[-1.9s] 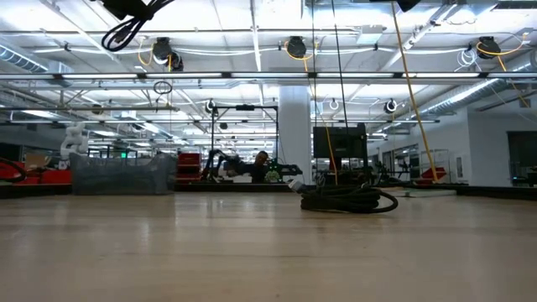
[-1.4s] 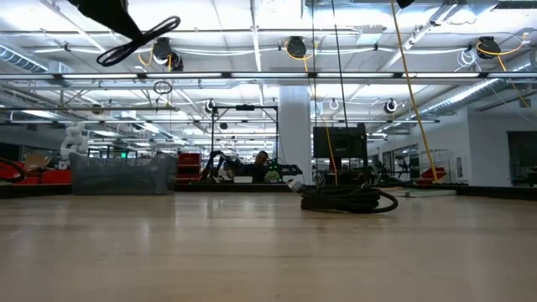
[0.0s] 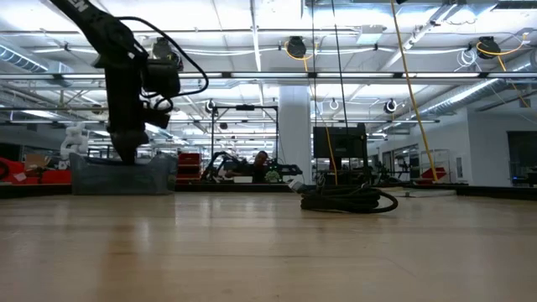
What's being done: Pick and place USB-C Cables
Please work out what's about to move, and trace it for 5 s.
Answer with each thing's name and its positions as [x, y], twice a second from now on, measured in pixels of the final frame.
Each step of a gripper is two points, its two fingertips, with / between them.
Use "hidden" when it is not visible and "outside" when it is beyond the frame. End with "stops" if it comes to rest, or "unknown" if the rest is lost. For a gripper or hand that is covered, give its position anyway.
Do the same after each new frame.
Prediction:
thick black coiled cable: [346, 199] [346, 199] [346, 199] [346, 199] [346, 199] [346, 199] [348, 199] [350, 199] [347, 179] [339, 128] [336, 76]
robot's left gripper: [132, 166]/[132, 167] [134, 169]/[134, 170] [127, 144]/[131, 148] [176, 76]/[179, 73] [211, 48]/[212, 43] [221, 64]/[220, 60] [223, 62]/[221, 59] [222, 63]/[220, 59] [222, 63]/[221, 59] [222, 63]/[221, 59] [231, 44]/[228, 40]
robot's right gripper: outside outside outside [369, 65]/[367, 69] [382, 155]/[374, 157] [351, 128]/[339, 136] [357, 135]/[345, 139] [371, 206]/[354, 200] [363, 202]/[353, 199] [359, 188]/[352, 186] [350, 64]/[344, 66]

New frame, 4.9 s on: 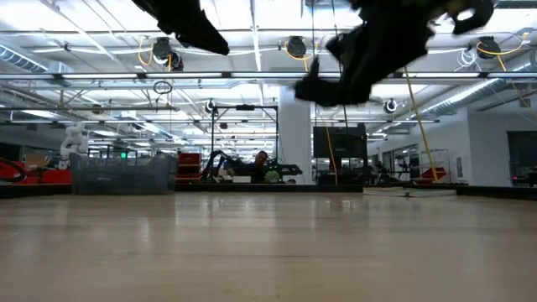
thick black coiled cable: [332, 87] [352, 30] [346, 30] [342, 42] [340, 57] [338, 62] [337, 64] [335, 66] [331, 60] [297, 43] [237, 20]
robot's left gripper: [229, 50]/[227, 46] [242, 11]/[239, 5] outside outside/[308, 5] [314, 11]/[311, 30] [326, 31]/[322, 52] [332, 39]/[328, 54] [331, 42]/[329, 52] [329, 44]/[327, 52] [300, 36]/[299, 44] outside
robot's right gripper: [349, 92]/[342, 94] [367, 24]/[361, 28] [356, 23]/[350, 26] [353, 31]/[348, 35] [347, 55]/[342, 59] [353, 53]/[347, 59] [350, 53]/[344, 58] [352, 50]/[345, 55] [362, 26]/[347, 40] outside/[371, 16] [396, 14]/[382, 28]

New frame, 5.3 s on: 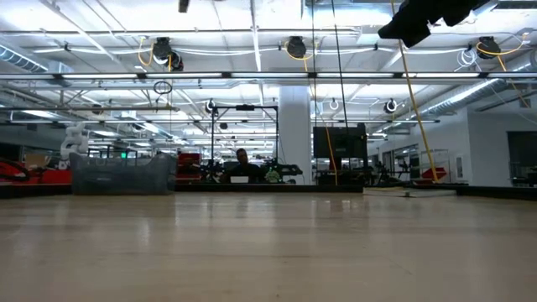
thick black coiled cable: [184, 3] [147, 4] [154, 3] [162, 9] [162, 38] [151, 96] [145, 135] [142, 143] [141, 152] [140, 160] hidden
robot's left gripper: outside outside outside outside [159, 20]/[160, 21] [150, 91]/[152, 93] [145, 131]/[145, 135] [144, 143]/[143, 148] [150, 151]/[149, 157] [149, 150]/[150, 159] [148, 133]/[152, 141]
robot's right gripper: [396, 14]/[382, 28] outside/[387, 5] outside outside outside outside outside outside outside stops

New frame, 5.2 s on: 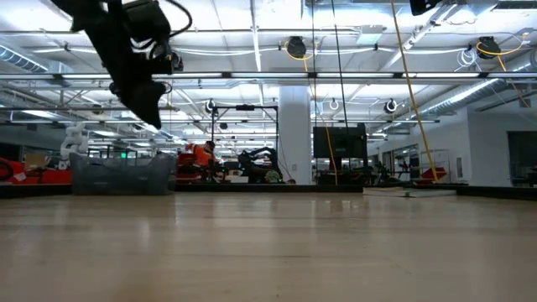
robot's left gripper: [153, 123]/[160, 128] [187, 74]/[189, 72] [184, 31]/[184, 31] [186, 43]/[186, 43] [181, 54]/[181, 53] [178, 56]/[177, 55] [161, 79]/[160, 78] [155, 81]/[153, 80] stops
robot's right gripper: outside outside outside [408, 10]/[408, 10] [412, 26]/[412, 26] [406, 43]/[406, 43] [409, 63]/[409, 63] [418, 63]/[418, 63] [425, 61]/[425, 61] [427, 61]/[427, 61] [425, 67]/[425, 67]

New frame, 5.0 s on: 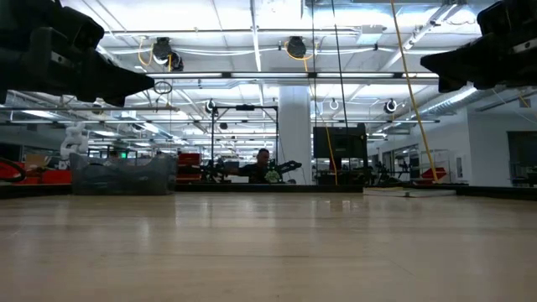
robot's left gripper: [155, 80]/[154, 79] [153, 83]/[151, 82] [141, 66]/[139, 65] [130, 70]/[129, 69] [121, 66]/[119, 65] stops

